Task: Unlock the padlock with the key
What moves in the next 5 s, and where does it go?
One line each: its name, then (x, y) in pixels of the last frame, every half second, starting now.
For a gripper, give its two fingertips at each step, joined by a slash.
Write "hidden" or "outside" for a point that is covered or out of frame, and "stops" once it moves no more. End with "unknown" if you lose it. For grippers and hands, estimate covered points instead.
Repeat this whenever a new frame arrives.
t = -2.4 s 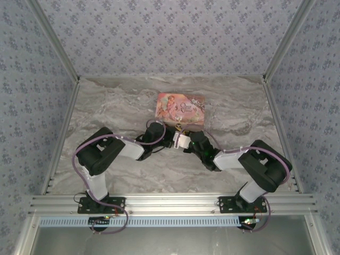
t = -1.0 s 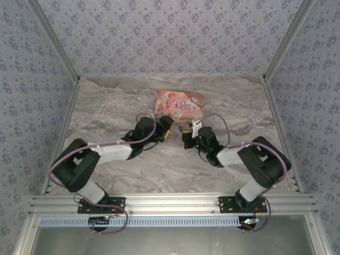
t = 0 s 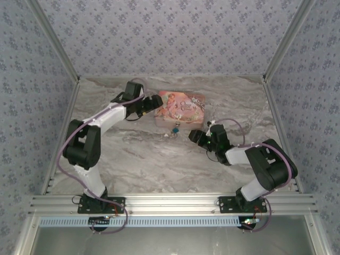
pink illustrated box: (180, 109) (180, 109) (177, 112) (177, 112) (177, 112) (177, 112) (177, 112) (175, 112) (174, 111) stops
small blue padlock: (176, 130) (176, 130) (181, 129) (181, 129) (182, 129) (181, 129) (181, 130) (183, 128) (184, 127) (185, 126) (184, 124)
small silver key: (175, 134) (175, 134) (180, 134) (180, 134) (181, 134) (180, 134) (180, 134) (181, 133) (183, 132) (184, 130) (183, 129)
robot's left gripper: (149, 110)/(161, 103) (152, 116)/(163, 111) (154, 124)/(163, 119) (154, 125)/(163, 119) stops
robot's right gripper: (190, 134)/(196, 137) (189, 124)/(196, 126) (192, 121)/(198, 121) (185, 128)/(191, 127) (181, 127)/(185, 126) (181, 128)/(183, 127) (183, 128)/(183, 128) (186, 127)/(186, 127) (188, 124)/(188, 124) (187, 122)/(187, 122) (187, 120)/(187, 120)

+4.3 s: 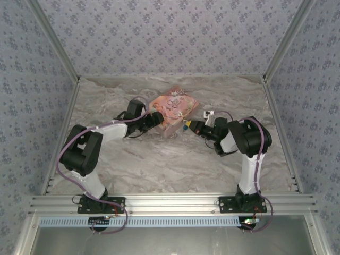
small blue padlock: (185, 126) (184, 125) (182, 123) (182, 123) (181, 123) (181, 124) (180, 125) (181, 125) (181, 125) (183, 122) (189, 118)
small silver key: (184, 131) (183, 129) (181, 128) (180, 127) (180, 127) (179, 128) (179, 129) (180, 129) (180, 129) (182, 127) (187, 123)
robot's right gripper: (187, 123)/(187, 123) (187, 121)/(187, 121) (187, 116)/(187, 116) (187, 118)/(191, 120) (182, 116)/(185, 117) (181, 118)/(183, 118) (179, 122)/(182, 122) (182, 122)/(183, 123) (183, 122)/(184, 122) (183, 120)/(183, 120) (192, 115)/(193, 115)

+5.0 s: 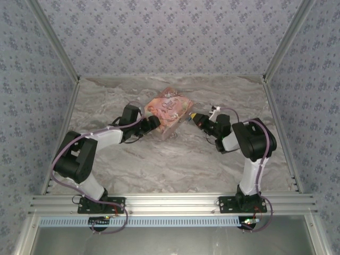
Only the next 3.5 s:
small blue padlock: (189, 118) (190, 130) (191, 145) (192, 158) stops
small silver key: (187, 123) (190, 135) (192, 150) (192, 163) stops
robot's left gripper: (149, 130)/(159, 123) (140, 122)/(153, 114) (127, 122)/(141, 115) (118, 122)/(133, 114) (92, 128)/(110, 121) (87, 137)/(106, 131) (93, 132)/(112, 129) (101, 126)/(119, 126)
robot's right gripper: (192, 115)/(192, 115) (194, 122)/(194, 122) (192, 151)/(193, 151) (193, 144)/(199, 143) (223, 121)/(242, 123) (231, 129)/(249, 133) (225, 125)/(243, 126) (226, 121)/(243, 121)

